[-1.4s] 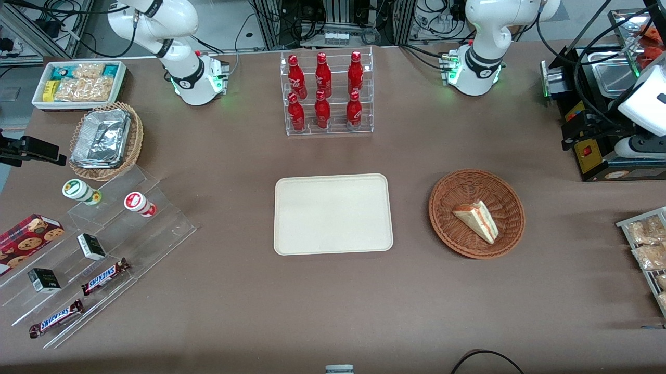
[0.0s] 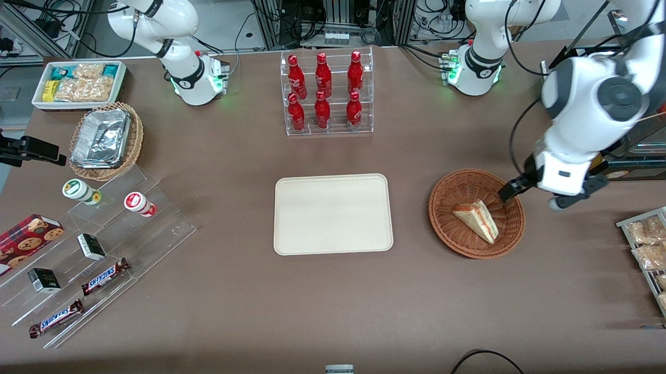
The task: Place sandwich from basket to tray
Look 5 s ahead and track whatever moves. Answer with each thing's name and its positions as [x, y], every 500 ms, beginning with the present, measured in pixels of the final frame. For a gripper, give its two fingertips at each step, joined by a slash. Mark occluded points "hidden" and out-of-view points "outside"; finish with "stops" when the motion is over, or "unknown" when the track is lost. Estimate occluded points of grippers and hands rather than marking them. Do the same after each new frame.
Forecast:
triangular sandwich: [477, 220] [477, 220] [477, 220] [477, 220] [478, 225] [442, 217] [407, 209] [352, 202] [332, 204] [329, 208] [329, 209]
gripper: [504, 199]/[531, 184] [480, 206]/[501, 187] [470, 214]/[490, 197] [467, 217]/[483, 202] [476, 217]/[482, 212] [465, 199]/[470, 196] [396, 185]/[401, 184] [345, 181]/[350, 181] [325, 186]/[330, 185] [328, 194]/[332, 194] [325, 196]/[335, 196]

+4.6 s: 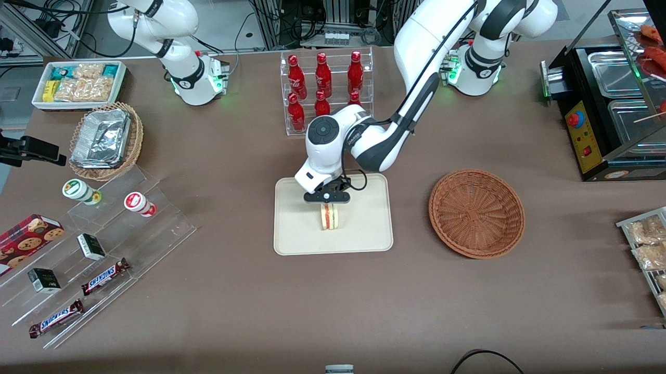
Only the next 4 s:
gripper: [327, 195]/[332, 195] [322, 197]/[335, 197] [308, 198]/[339, 195] [362, 193]/[396, 183] [433, 189]/[471, 177] [506, 162]/[548, 157] [542, 137]/[586, 136] [562, 136]/[608, 136] [566, 145]/[612, 145]

